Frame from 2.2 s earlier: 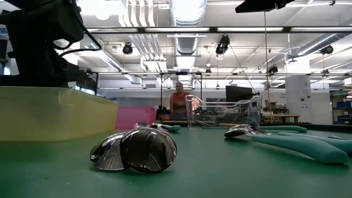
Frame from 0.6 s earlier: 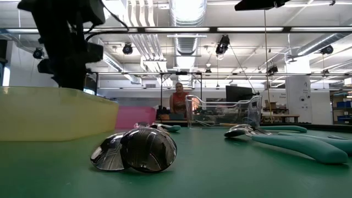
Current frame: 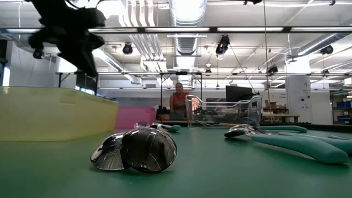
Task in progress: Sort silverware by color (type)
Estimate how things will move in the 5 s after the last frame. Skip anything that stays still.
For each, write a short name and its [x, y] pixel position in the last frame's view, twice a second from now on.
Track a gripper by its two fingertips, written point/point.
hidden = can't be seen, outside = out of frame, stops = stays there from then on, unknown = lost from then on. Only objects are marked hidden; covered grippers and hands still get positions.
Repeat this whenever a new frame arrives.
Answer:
robot's left gripper: [95, 78]/[95, 78] [92, 103]/[92, 103] [87, 121]/[87, 121] [87, 121]/[87, 121] [87, 120]/[87, 120] [77, 111]/[77, 111] [110, 61]/[110, 61] [125, 12]/[125, 12] [120, 18]/[120, 18] [116, 19]/[116, 19] [115, 17]/[115, 17]
robot's right gripper: outside [218, 7]/[218, 7] [218, 8]/[219, 8] [219, 8]/[219, 8] [219, 8]/[219, 8] [219, 8]/[219, 8] [219, 12]/[220, 13] [196, 9]/[198, 11] [193, 38]/[195, 40] [240, 79]/[242, 79] [254, 108]/[255, 108]

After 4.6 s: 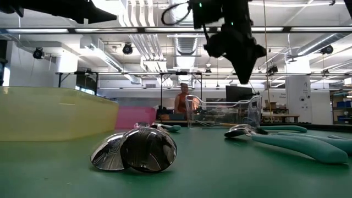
robot's right gripper: [244, 85]/[246, 85] [256, 113]/[256, 112] [265, 118]/[265, 118] [270, 122]/[270, 120] [285, 123]/[283, 120] [283, 118]/[282, 116] [279, 123]/[279, 121] [279, 122]/[280, 120] [275, 130]/[277, 128] [274, 133]/[277, 131] [272, 132]/[273, 132]

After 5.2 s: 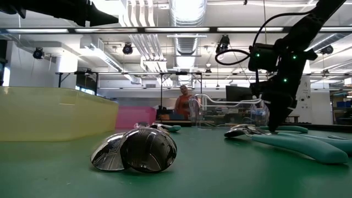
teal-handled spoon: [269, 129] [269, 129] [269, 129] [262, 121] [250, 107] [227, 81] [215, 58] [213, 49] [213, 46] [215, 43] [216, 40]
robot's left gripper: [118, 21]/[118, 21] [118, 21]/[118, 21] [118, 21]/[118, 21] [118, 21]/[118, 21] [118, 19]/[118, 19] [120, 6]/[120, 6] [133, 14]/[133, 14] [149, 17]/[148, 16] [159, 19]/[157, 16] [182, 21]/[180, 20] [186, 11]/[181, 9]
robot's right gripper: [271, 132]/[272, 132] [269, 131]/[270, 131] [277, 145]/[278, 145] [266, 129]/[267, 129] [250, 106]/[251, 107] [226, 83]/[226, 85] [214, 61]/[214, 64] [212, 49]/[211, 51] [213, 46]/[212, 49] [215, 42]/[214, 46] [216, 41]/[215, 44]

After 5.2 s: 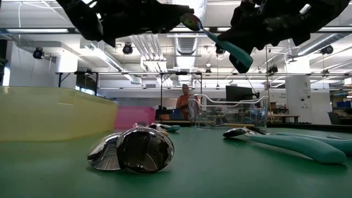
teal-handled spoon: [217, 40] [218, 40] [215, 45] [206, 50] [174, 60] [154, 77] [140, 88] [134, 90] [128, 92] [126, 97] [126, 99]
robot's left gripper: [193, 10]/[188, 8] [196, 9]/[193, 8] [194, 10]/[194, 10] [193, 15]/[192, 15] [156, 42]/[156, 42] [135, 59]/[135, 59] [137, 73]/[137, 73] [136, 70]/[136, 70] [125, 71]/[125, 71] [124, 80]/[124, 80] [124, 80]/[125, 80]
robot's right gripper: [216, 41]/[215, 44] [217, 40]/[216, 44] [216, 43]/[216, 43] [215, 44]/[214, 45] [215, 54]/[215, 55] [203, 50]/[203, 51] [193, 57]/[193, 57] [192, 65]/[192, 65] stops

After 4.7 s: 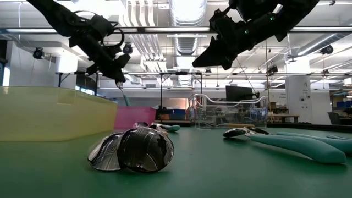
teal-handled spoon: [125, 99] [127, 100] [128, 101] [128, 103] [128, 106] [128, 107] [128, 107] [128, 107] hidden hidden hidden
robot's left gripper: [124, 81]/[124, 81] [125, 81]/[125, 81] [125, 85]/[125, 85] [125, 86]/[125, 86] [120, 90]/[120, 90] [119, 91]/[119, 91] [118, 91]/[119, 91] [118, 91]/[118, 91] [117, 91]/[119, 91] [117, 90]/[121, 90] [128, 88]/[130, 87]

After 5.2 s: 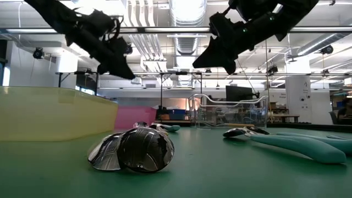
robot's left gripper: [132, 78]/[134, 77] [133, 52]/[134, 51] [126, 42]/[127, 41] [126, 46]/[127, 44] [126, 47]/[126, 45] stops
robot's right gripper: [192, 66]/[192, 66] [192, 50]/[192, 51] [233, 75]/[234, 75] [326, 87]/[326, 87] outside outside outside outside outside outside outside

